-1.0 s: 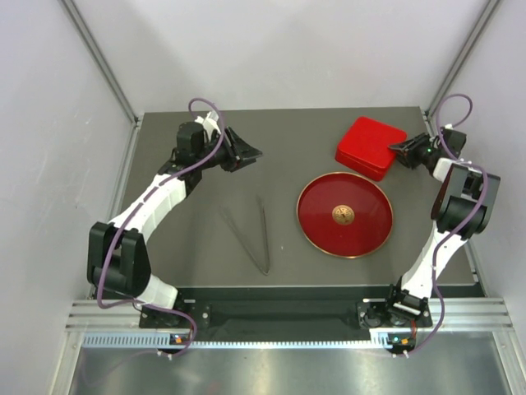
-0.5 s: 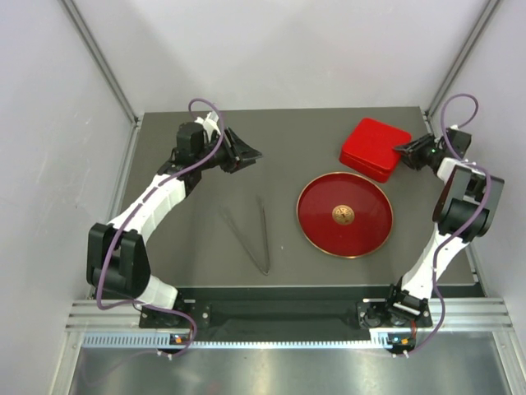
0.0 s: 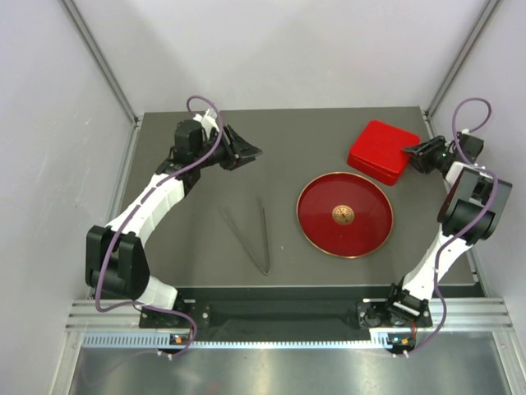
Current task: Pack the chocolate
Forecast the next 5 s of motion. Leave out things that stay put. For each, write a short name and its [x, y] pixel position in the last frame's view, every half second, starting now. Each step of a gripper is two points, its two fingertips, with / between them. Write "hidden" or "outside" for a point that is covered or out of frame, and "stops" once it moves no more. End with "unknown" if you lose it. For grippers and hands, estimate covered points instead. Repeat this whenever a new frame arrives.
robot's right gripper: [403, 151]/[405, 158] [409, 154]/[410, 159] [415, 157]/[418, 164] [409, 152]/[414, 163] [405, 151]/[413, 161] [404, 153]/[408, 158] [404, 153]/[408, 157] [401, 149]/[404, 152] [398, 147]/[405, 155] [402, 145]/[411, 154] [377, 120]/[377, 120]

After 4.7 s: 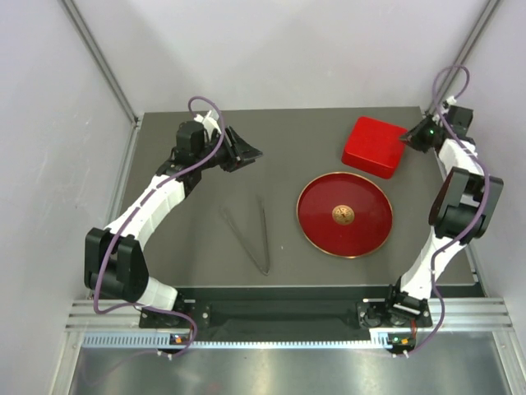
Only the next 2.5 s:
robot's left gripper: [255, 158]/[262, 153] [254, 159]/[261, 154] [253, 160]/[261, 155] [237, 155]/[256, 148] [221, 154]/[244, 150] [217, 160]/[240, 156]
robot's right gripper: [398, 139]/[398, 139] [366, 135]/[366, 135] [366, 134]/[366, 134] [357, 109]/[377, 118] [358, 155]/[385, 161] [359, 169]/[387, 175]

